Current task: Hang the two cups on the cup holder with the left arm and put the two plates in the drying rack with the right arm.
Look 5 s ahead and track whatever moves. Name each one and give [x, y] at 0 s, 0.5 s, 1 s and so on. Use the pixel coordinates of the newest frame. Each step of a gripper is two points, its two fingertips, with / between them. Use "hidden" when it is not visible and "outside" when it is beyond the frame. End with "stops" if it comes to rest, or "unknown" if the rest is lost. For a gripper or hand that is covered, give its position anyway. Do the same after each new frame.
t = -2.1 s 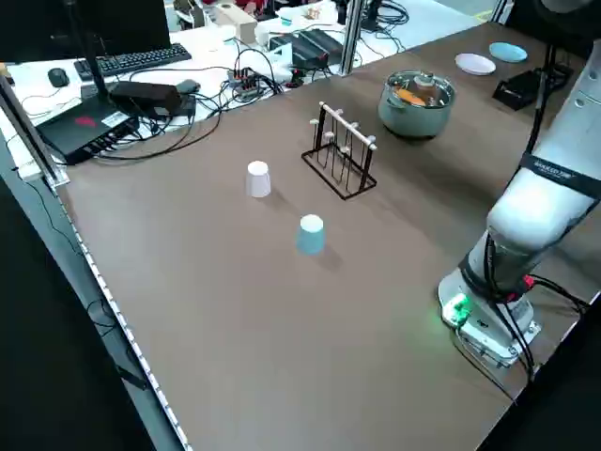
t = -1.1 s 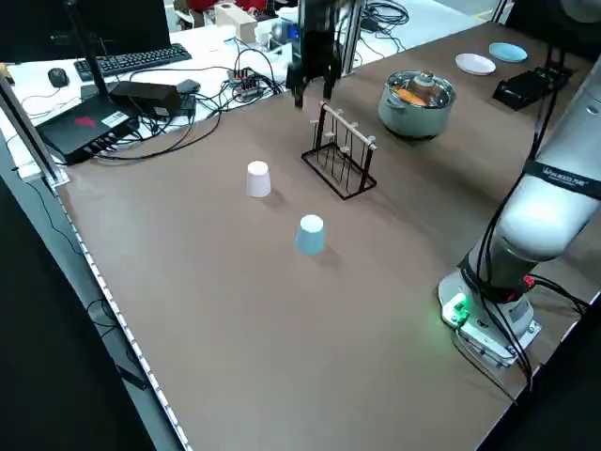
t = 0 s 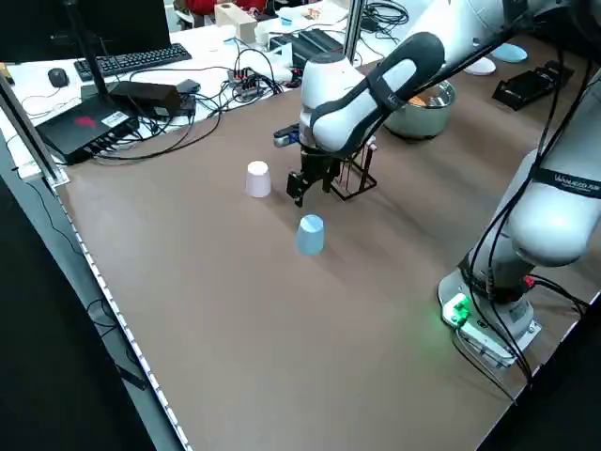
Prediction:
light blue cup: [310, 235] [310, 235] [309, 232] [307, 228] [307, 219] [315, 171] [323, 123] [327, 115] [328, 121] [326, 127] [326, 134]
light blue plate: [508, 52] [508, 52] [508, 52] [508, 52] [509, 50] [518, 38] [526, 27] hidden hidden hidden [557, 59]
left gripper: [299, 206]/[327, 192] [292, 222]/[321, 206] [294, 225]/[318, 210] [296, 227]/[316, 213] [299, 222]/[316, 210] [307, 174]/[323, 162] [316, 126]/[331, 115] [320, 119]/[335, 108] [320, 126]/[335, 115] [318, 132]/[334, 120] [310, 131]/[328, 119]
right gripper: outside outside outside outside [498, 49]/[503, 45] [504, 39]/[509, 35] [511, 29]/[516, 24] [533, 30]/[537, 26] [546, 36]/[551, 32] [548, 42]/[553, 38] [548, 45]/[554, 41]

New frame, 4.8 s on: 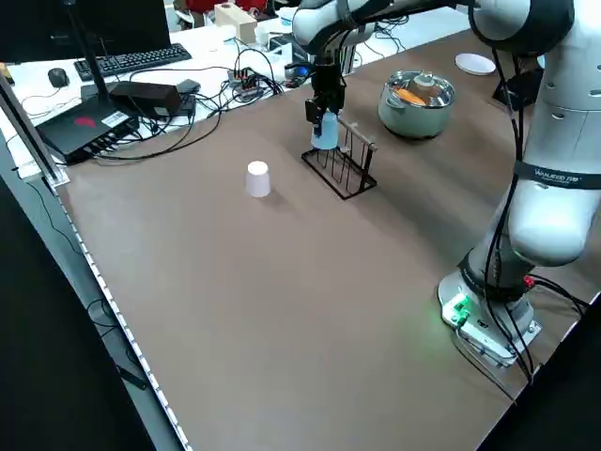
light blue cup: [325, 131] [327, 139] [329, 147] stops
white cup: [258, 179] [258, 179] [258, 180] [257, 180] [256, 180] [256, 180] [256, 177] [255, 173] [274, 150] [294, 126] [311, 105]
left gripper: [317, 135]/[333, 123] [299, 125]/[319, 113] [280, 120]/[304, 108] [261, 150]/[287, 138] [242, 179]/[270, 168] [244, 176]/[272, 166] [244, 174]/[268, 164] [244, 172]/[264, 162] [264, 150]/[280, 139] [284, 127]/[297, 115] [302, 107]/[312, 94]

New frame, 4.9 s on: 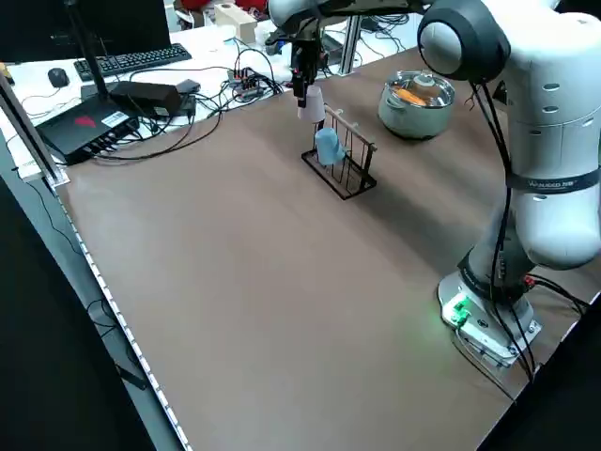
white cup: [311, 104] [311, 108] [311, 116] [312, 125] [312, 133] stops
white plate: hidden hidden hidden hidden [564, 28] hidden hidden hidden [547, 71] stops
left gripper: [302, 106]/[312, 94] [302, 110]/[312, 97] [301, 115]/[310, 101] [298, 120]/[308, 105] [296, 117]/[309, 102] [292, 90]/[318, 81] [297, 68]/[330, 63] [313, 55]/[344, 50] [330, 42]/[359, 38] [328, 40]/[358, 36] [326, 38]/[357, 35]

